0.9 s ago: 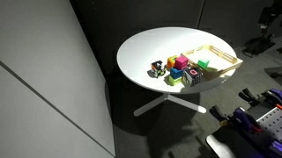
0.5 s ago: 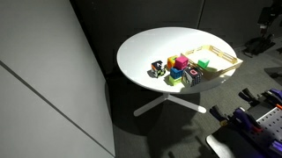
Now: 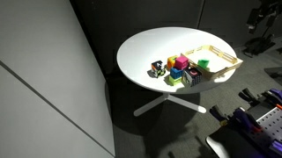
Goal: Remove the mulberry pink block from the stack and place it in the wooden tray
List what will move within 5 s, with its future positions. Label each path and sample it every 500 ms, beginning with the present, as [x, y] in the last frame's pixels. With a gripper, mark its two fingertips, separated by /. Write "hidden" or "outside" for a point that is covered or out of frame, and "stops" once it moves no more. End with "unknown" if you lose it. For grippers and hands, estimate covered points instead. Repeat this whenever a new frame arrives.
gripper: [268, 27]/[252, 34] [246, 25]/[233, 31] [223, 26]/[210, 31] [217, 26]/[205, 31] [214, 27]/[202, 32] [203, 34]/[192, 40] [191, 41]/[182, 47] [183, 45]/[174, 51] [182, 48]/[172, 55] [184, 50]/[175, 57] [185, 53]/[176, 60]

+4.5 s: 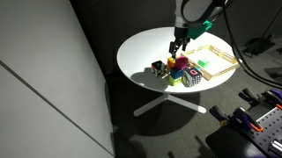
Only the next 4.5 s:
mulberry pink block: [181, 63] [182, 62] [183, 61] [185, 60] [199, 56] [208, 59] [212, 66] [219, 65] stops
gripper: [184, 50]/[175, 57] [185, 53]/[176, 60] [184, 57]/[179, 61] [187, 53]/[182, 57] [202, 50]/[196, 54] [214, 50]/[207, 53] [219, 46]/[208, 51] [213, 41]/[201, 46] [215, 39]/[203, 42] unknown

